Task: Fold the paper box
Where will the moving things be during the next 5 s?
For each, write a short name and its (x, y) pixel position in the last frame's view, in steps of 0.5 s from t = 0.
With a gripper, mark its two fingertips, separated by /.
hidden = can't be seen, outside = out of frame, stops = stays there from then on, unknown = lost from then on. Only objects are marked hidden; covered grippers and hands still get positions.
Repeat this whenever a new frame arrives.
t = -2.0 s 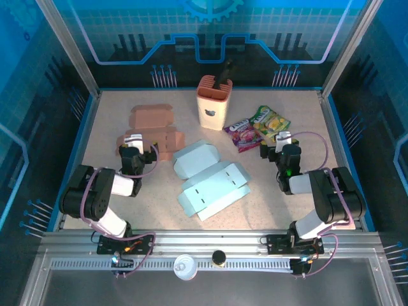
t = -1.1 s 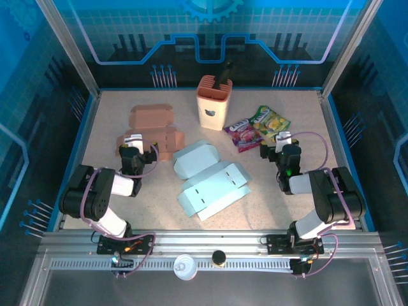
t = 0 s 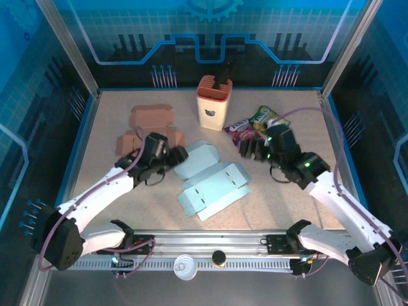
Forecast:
light blue paper box: (210, 180) (210, 180) (210, 180) (210, 180) (210, 181) (212, 182) (216, 174) (219, 169) (222, 166) (224, 162) (235, 153)
robot's left gripper: (172, 162)/(184, 154) (177, 188)/(188, 184) (181, 191)/(191, 189) (186, 192)/(195, 192) (192, 194)/(197, 194) (197, 195)/(197, 195) (204, 180)/(205, 180) (208, 174)/(208, 174) (209, 171)/(209, 171) (208, 169)/(208, 169) (207, 167)/(208, 167)
robot's right gripper: (245, 144)/(267, 146) (235, 186)/(250, 189) (227, 188)/(240, 194) (227, 186)/(238, 192) (232, 183)/(241, 189) (232, 181)/(241, 187) (242, 175)/(252, 186) (239, 176)/(246, 191) (238, 167)/(241, 177) (243, 164)/(244, 167) (243, 159)/(243, 159)

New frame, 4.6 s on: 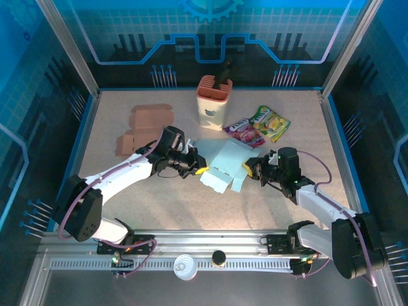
light blue paper box: (224, 162) (239, 150) (252, 141) (235, 162) (226, 170) (225, 176) (221, 177) (216, 172) (210, 166) stops
robot's left gripper: (208, 168)/(208, 168) (206, 168)/(209, 165) (192, 151)/(204, 144) (182, 150)/(193, 143) (173, 174)/(183, 169) (171, 184)/(179, 181) (176, 185)/(183, 184) (172, 180)/(180, 179) (165, 179)/(174, 178) (167, 180)/(175, 180) (175, 188)/(183, 190)
robot's right gripper: (243, 164)/(244, 166) (243, 158)/(243, 158) (253, 131)/(253, 131) (228, 136)/(229, 136) (215, 143)/(215, 143) (210, 151)/(210, 152) (207, 156)/(207, 156) (203, 147)/(203, 147) (194, 153)/(194, 153) (192, 154)/(193, 154) (198, 156)/(198, 156)

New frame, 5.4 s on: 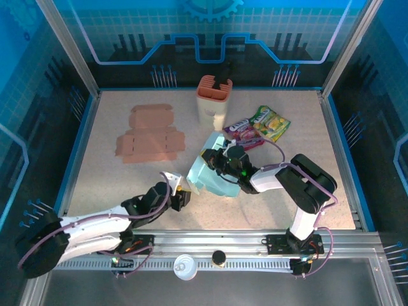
light blue paper box: (215, 167) (216, 167) (218, 168) (219, 169) (218, 170) (218, 170) (218, 170) (218, 173) (212, 169) (209, 172) (209, 176)
robot's left gripper: (181, 188)/(189, 191) (188, 184)/(195, 188) (193, 182)/(200, 186) (196, 181)/(203, 184) (197, 178)/(204, 181) (196, 176)/(205, 178) (195, 175)/(203, 177) (197, 175)/(199, 175) (191, 165)/(191, 165) (185, 165)/(185, 165) (187, 167)/(187, 167)
robot's right gripper: (201, 154)/(201, 154) (201, 154)/(201, 154) (203, 155)/(203, 155) (205, 155)/(205, 155) (207, 155)/(207, 155) (210, 156)/(210, 156) (208, 155)/(208, 155) (209, 154)/(209, 155) (206, 154)/(210, 163) (233, 144)/(241, 149) (234, 159)/(244, 162)

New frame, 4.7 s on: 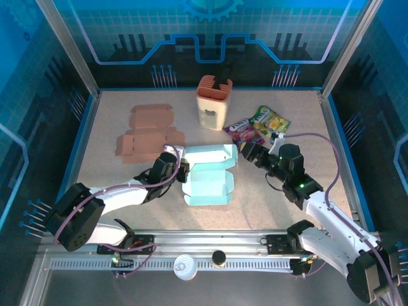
light blue paper box: (209, 173) (210, 178) (210, 178) (210, 176) (211, 175) (211, 175) (210, 174) (210, 165) (213, 164) (211, 166) (210, 167)
robot's left gripper: (187, 164)/(187, 164) (188, 168)/(188, 168) (188, 168)/(188, 168) (188, 168)/(188, 168) (188, 167)/(191, 168) (189, 168)/(190, 168) (188, 167)/(188, 167) (189, 158)/(190, 158) (196, 157)/(197, 157) stops
robot's right gripper: (243, 145)/(252, 149) (221, 166)/(230, 170) (211, 155)/(216, 164) (210, 151)/(211, 154) (210, 153)/(210, 153) (211, 153)/(211, 153) (213, 147)/(218, 156) (252, 130)/(258, 132) (240, 143)/(244, 143) (232, 146)/(237, 144) (225, 152)/(231, 148)

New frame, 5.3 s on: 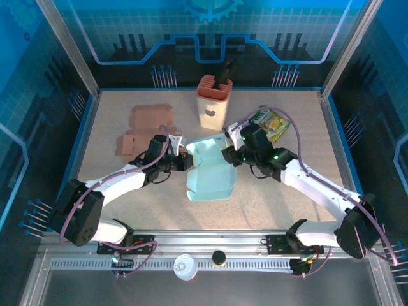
light blue paper box: (211, 167) (212, 167) (213, 167) (213, 167) (214, 167) (212, 169) (211, 171) (210, 173) (210, 174) stops
robot's left gripper: (194, 160)/(194, 160) (193, 161)/(194, 161) (194, 161)/(194, 161) (195, 159)/(195, 159) (194, 160)/(195, 160) (196, 168)/(198, 168) (197, 166)/(198, 166) (194, 165)/(195, 165) (184, 167)/(193, 166) (188, 160)/(191, 160) (190, 158)/(191, 158)
robot's right gripper: (225, 151)/(229, 148) (229, 147)/(229, 147) (229, 145)/(232, 144) (231, 139)/(231, 139) (230, 143)/(230, 143) (229, 153)/(229, 153) (227, 153)/(227, 153) (225, 153)/(225, 153) (225, 154)/(225, 154) (226, 156)/(226, 156) (226, 157)/(226, 157)

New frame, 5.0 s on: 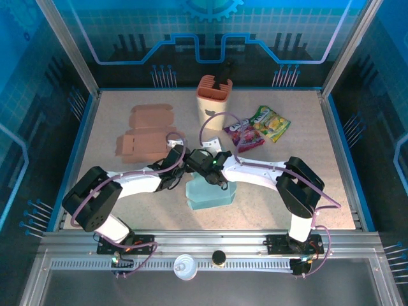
light blue paper box: (210, 177) (210, 177) (210, 177) (212, 179) (217, 181) (223, 175) (238, 171) (239, 175) stops
robot's left gripper: (190, 158)/(191, 158) (191, 158)/(193, 158) (191, 158)/(192, 158) (183, 160)/(195, 159) (184, 160)/(198, 157) (178, 162)/(189, 159) (185, 177)/(195, 176) (197, 181)/(206, 180) (201, 181)/(210, 181) (200, 183)/(209, 182) (186, 185)/(195, 184)
robot's right gripper: (226, 157)/(226, 157) (227, 159)/(227, 159) (227, 160)/(227, 160) (228, 161)/(228, 161) (233, 165)/(233, 165) (246, 176)/(246, 176) (250, 190)/(250, 190) (246, 192)/(249, 199) (249, 166)/(256, 175) (213, 166)/(225, 163) (213, 168)/(218, 166)

